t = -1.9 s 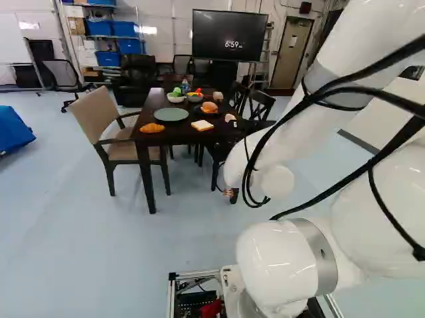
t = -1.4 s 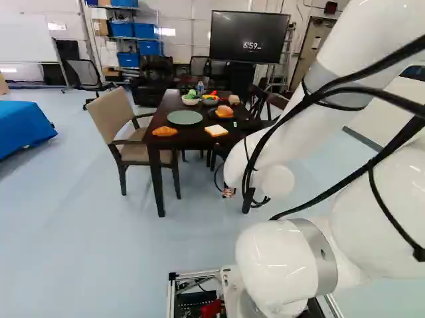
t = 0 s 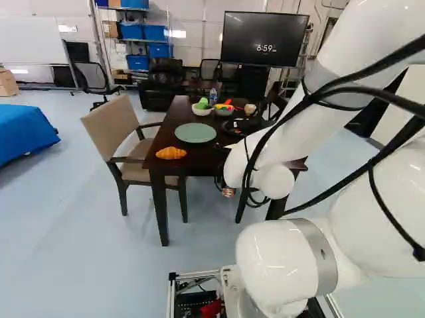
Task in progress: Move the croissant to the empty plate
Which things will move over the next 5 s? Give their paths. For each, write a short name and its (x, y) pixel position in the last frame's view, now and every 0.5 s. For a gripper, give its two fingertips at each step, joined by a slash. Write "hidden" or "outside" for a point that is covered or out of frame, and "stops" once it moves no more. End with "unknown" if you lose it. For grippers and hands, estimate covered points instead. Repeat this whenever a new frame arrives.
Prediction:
golden croissant: (171, 153) (172, 159) (171, 166) (170, 169) (170, 171) stops
robot's right gripper: (219, 146)/(248, 146) (219, 146)/(248, 146) (219, 146)/(248, 146) (219, 146)/(248, 146) (219, 146)/(248, 145) (213, 142)/(241, 141) (204, 142)/(231, 140) (196, 141)/(223, 138) (193, 144)/(221, 141) (188, 147)/(217, 144) (182, 148)/(212, 145)

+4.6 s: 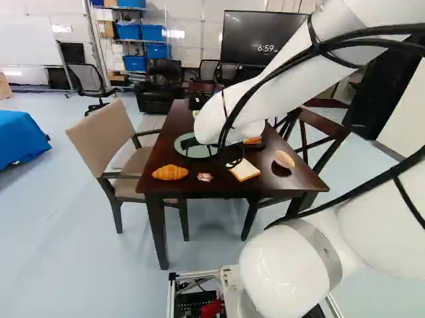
robot's right gripper: (187, 148)/(216, 144) (181, 148)/(211, 145) (175, 148)/(205, 143) (170, 145)/(200, 140) (171, 143)/(200, 133) (167, 143)/(191, 128) (171, 149)/(188, 130) (172, 155)/(186, 136) (167, 160)/(182, 139) (167, 167)/(181, 146) (167, 179)/(180, 157)

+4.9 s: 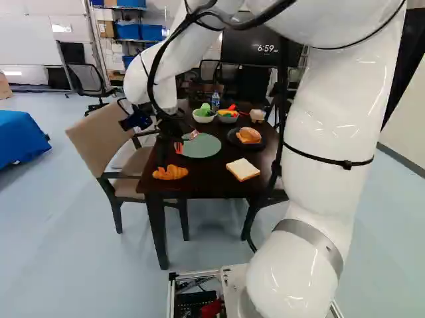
golden croissant: (170, 172) (170, 172) (170, 173) (169, 173) (169, 174) (169, 174) (170, 168) (175, 156) (183, 147) (189, 140) (194, 135)
robot's right gripper: (167, 176)/(180, 155) (165, 185)/(178, 163) (166, 185)/(178, 164) (167, 183)/(176, 167) (168, 182)/(175, 169) (168, 181)/(174, 170) (168, 176)/(174, 165) (172, 162)/(179, 152) (183, 152)/(190, 143) (187, 145)/(195, 138) (192, 139)/(200, 133)

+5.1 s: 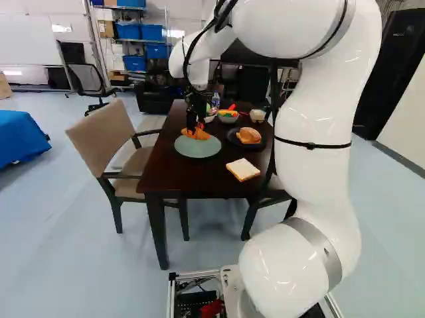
golden croissant: (195, 134) (199, 132) (198, 137) (195, 143) stops
robot's right gripper: (193, 138)/(201, 132) (197, 136)/(204, 130) (197, 139)/(204, 133) (192, 140)/(208, 128) (193, 137)/(208, 125) (195, 131)/(211, 120) (193, 126)/(212, 116) (194, 126)/(212, 117) (195, 128)/(213, 118) (196, 130)/(215, 120) (198, 132)/(219, 122)

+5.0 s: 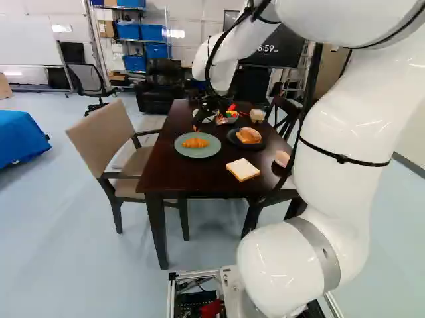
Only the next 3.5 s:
robot's right gripper: (198, 132)/(219, 122) (202, 135)/(224, 126) (206, 138)/(230, 131) (211, 141)/(237, 136) (215, 143)/(242, 140) (217, 145)/(245, 143) stops

